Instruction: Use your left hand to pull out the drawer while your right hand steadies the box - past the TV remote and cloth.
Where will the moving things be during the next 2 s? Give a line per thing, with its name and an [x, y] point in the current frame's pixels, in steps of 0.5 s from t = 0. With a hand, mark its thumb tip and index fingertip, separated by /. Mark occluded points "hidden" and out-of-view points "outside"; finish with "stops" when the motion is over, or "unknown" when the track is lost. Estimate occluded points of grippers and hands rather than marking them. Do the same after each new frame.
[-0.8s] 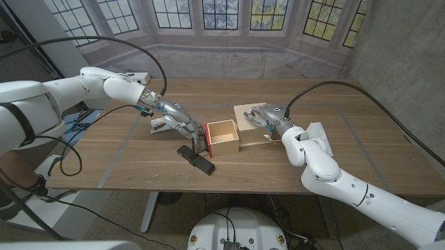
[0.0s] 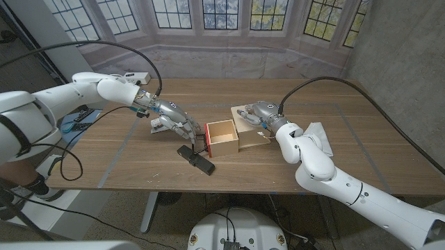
left robot hand: [188, 139]/[195, 144] [188, 138]/[195, 142] [194, 133]/[200, 136] [196, 127]/[206, 130] [198, 122]/[210, 125]
right robot hand: [237, 110]/[243, 110] [236, 106]/[241, 105] [238, 104]/[242, 103] [240, 101]/[245, 100] [242, 99]/[248, 97]

